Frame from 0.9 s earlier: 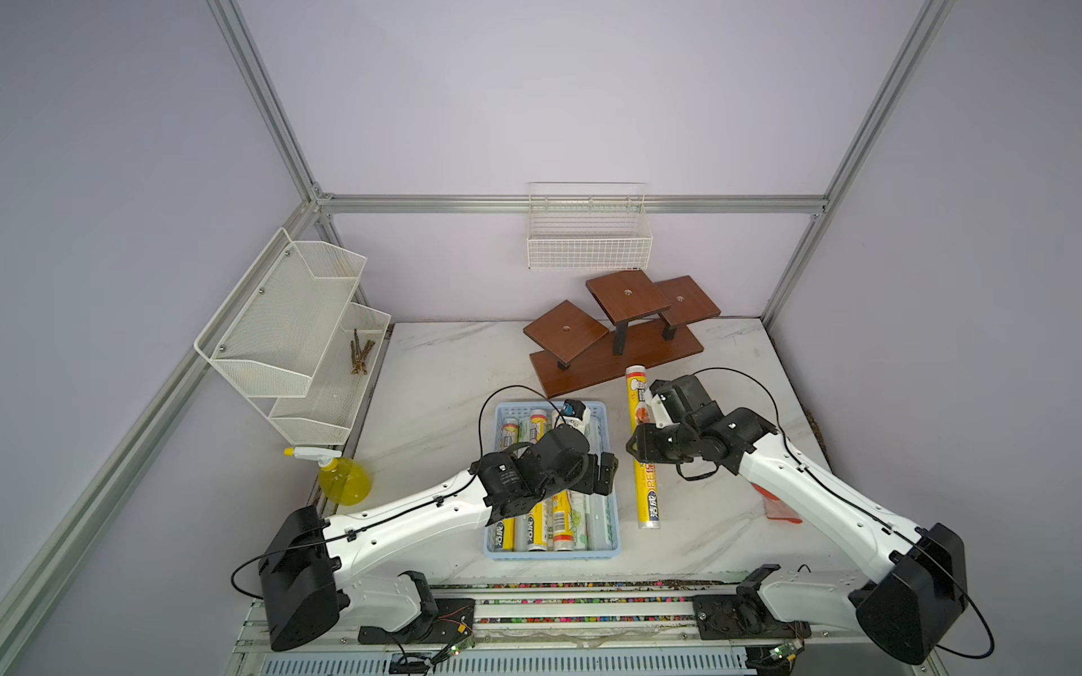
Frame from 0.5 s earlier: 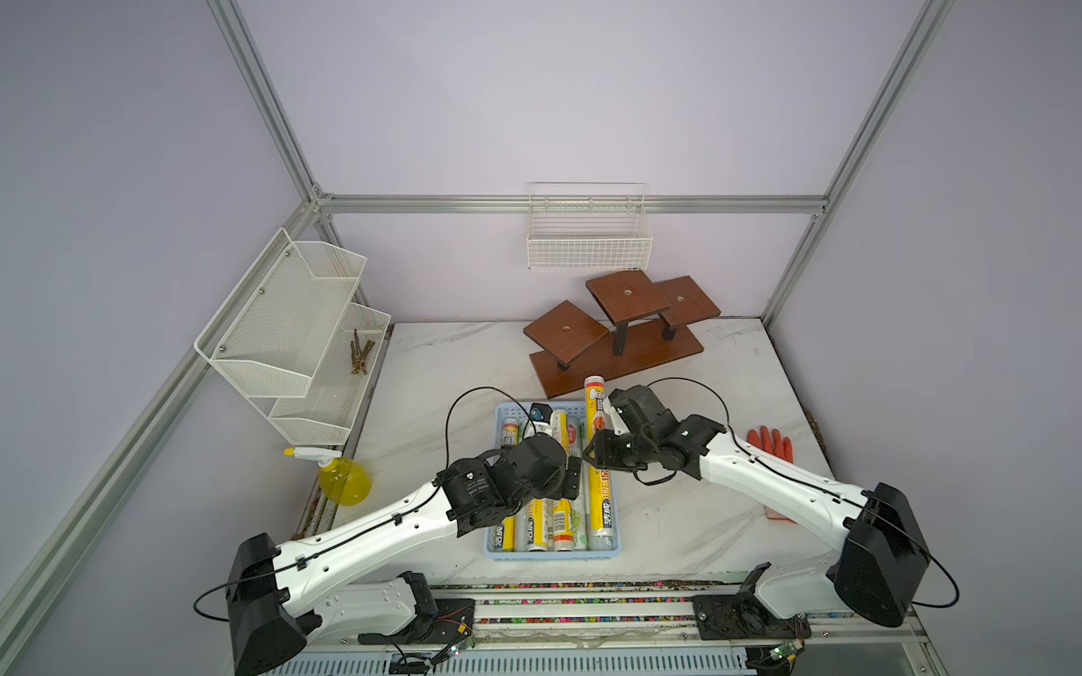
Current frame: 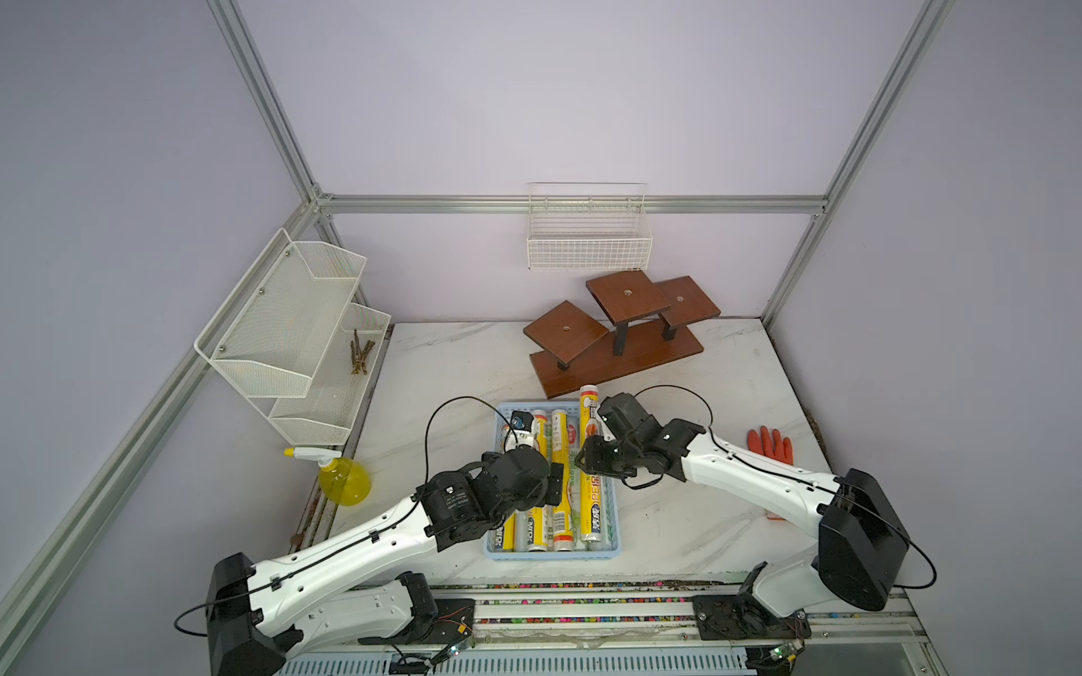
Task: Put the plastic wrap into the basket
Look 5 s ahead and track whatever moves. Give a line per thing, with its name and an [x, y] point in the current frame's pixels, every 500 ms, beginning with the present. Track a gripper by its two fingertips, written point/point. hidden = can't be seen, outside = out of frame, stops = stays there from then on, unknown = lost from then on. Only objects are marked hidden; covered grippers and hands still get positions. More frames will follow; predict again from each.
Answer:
robot's left gripper: [513, 460]/[561, 469] [515, 461]/[563, 469] [516, 461]/[563, 469] [517, 460]/[565, 469] [518, 461]/[565, 469] [518, 461]/[565, 469] [491, 445]/[540, 451] [411, 425]/[459, 416] [426, 423]/[467, 425] [408, 412]/[450, 410] [410, 418]/[452, 415]
robot's right gripper: [576, 462]/[592, 465] [577, 472]/[593, 475] [576, 473]/[594, 476] [575, 473]/[595, 476] [578, 471]/[599, 473] [593, 444]/[618, 447] [670, 419]/[715, 432] [717, 422]/[763, 438] [700, 411]/[745, 421] [691, 408]/[735, 414] [693, 401]/[736, 407]

